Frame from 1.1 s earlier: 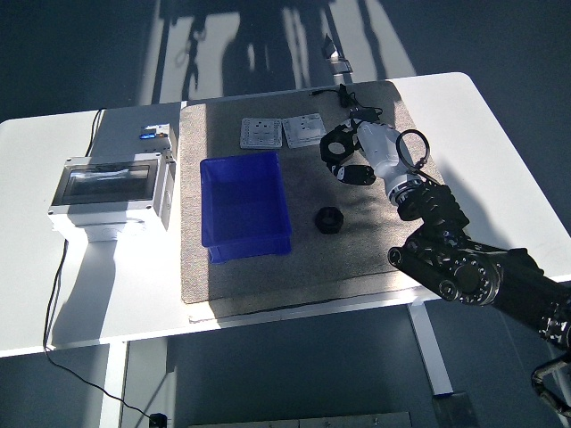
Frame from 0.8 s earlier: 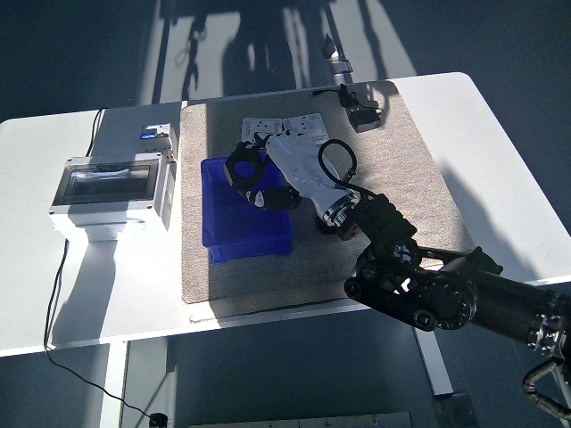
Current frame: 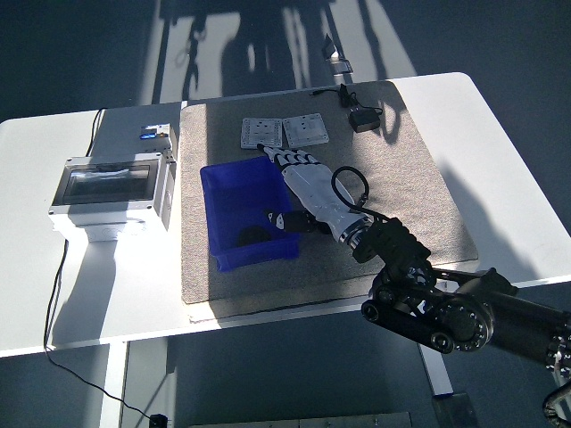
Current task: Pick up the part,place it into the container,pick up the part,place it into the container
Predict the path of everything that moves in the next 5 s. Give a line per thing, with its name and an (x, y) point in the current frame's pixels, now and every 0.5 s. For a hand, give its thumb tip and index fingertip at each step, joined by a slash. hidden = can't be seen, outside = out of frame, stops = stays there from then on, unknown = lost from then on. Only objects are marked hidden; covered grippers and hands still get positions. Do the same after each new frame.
small black ring-shaped part: (329, 220) (329, 220) (329, 220) (329, 220) (329, 220) (329, 220) (329, 220) (330, 221) (333, 215) (309, 190) (243, 203)
white and black robot hand: (265, 212)/(259, 146) (315, 230)/(325, 175) (315, 245)/(325, 195) (332, 227)/(332, 200) (336, 200)/(323, 179) (324, 207)/(317, 184) (302, 231)/(316, 171) (307, 242)/(320, 199) (321, 224)/(327, 199) (296, 202)/(303, 173) (232, 219)/(231, 179)

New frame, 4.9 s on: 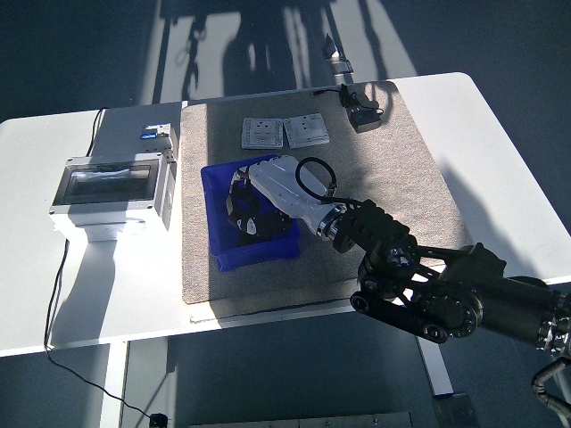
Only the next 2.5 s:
small black ring-shaped part: (243, 204) (244, 196) (229, 194) (223, 193) stops
white and black robot hand: (231, 219)/(233, 182) (236, 216)/(225, 166) (351, 160)/(354, 121) (465, 129)/(474, 105) outside outside

